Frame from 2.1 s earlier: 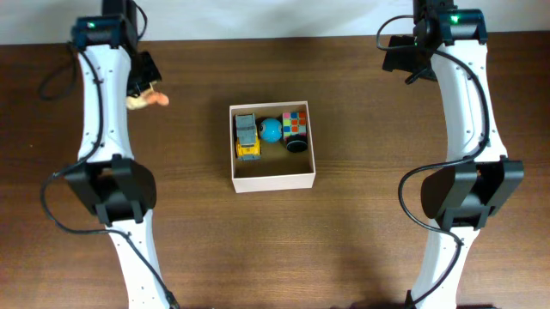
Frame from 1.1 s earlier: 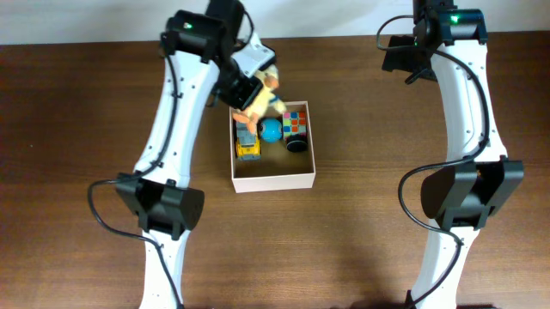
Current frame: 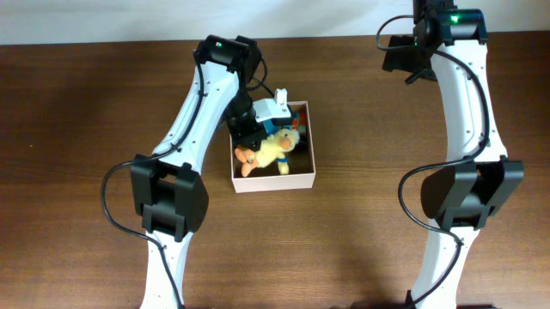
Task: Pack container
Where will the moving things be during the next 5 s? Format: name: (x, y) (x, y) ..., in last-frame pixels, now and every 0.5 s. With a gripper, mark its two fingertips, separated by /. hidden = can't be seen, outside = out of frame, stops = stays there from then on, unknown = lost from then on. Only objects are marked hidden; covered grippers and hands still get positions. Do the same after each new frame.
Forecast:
yellow plush duck: (270, 151) (265, 162) (260, 162) (256, 161) stops
white cardboard box: (272, 146) (272, 146) (270, 147) (265, 146) stops
robot's left gripper: (260, 148)/(260, 148) (254, 165)/(254, 165) (246, 149)/(252, 165) (245, 141)/(255, 168) (257, 112)/(266, 144) (251, 48)/(277, 79) (186, 52)/(227, 53) (163, 66)/(204, 60) (163, 66)/(204, 60) (136, 63)/(180, 56) (29, 73)/(86, 47)

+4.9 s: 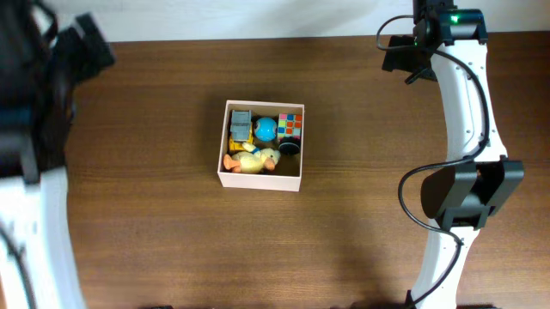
robot's left gripper: (31, 54)/(89, 29) (62, 147)/(110, 122) (99, 196)/(143, 177) (110, 210)/(151, 192) stops
robot's right gripper: (395, 65)/(437, 74) (395, 65)/(437, 74) (395, 65)/(437, 74) (395, 65)/(437, 74) (395, 65)/(437, 74) (395, 65)/(437, 74) (395, 65)/(437, 74) (395, 63)/(437, 72) (448, 35)/(512, 45) (431, 125)/(488, 133) (394, 180)/(442, 177)

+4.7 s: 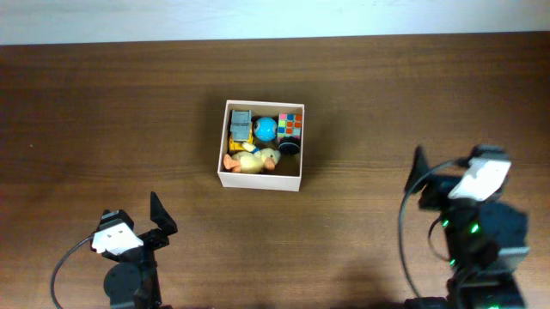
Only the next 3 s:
robot's right gripper: (413, 152)/(466, 155) (387, 188)/(434, 183) (379, 196)/(422, 191) stops

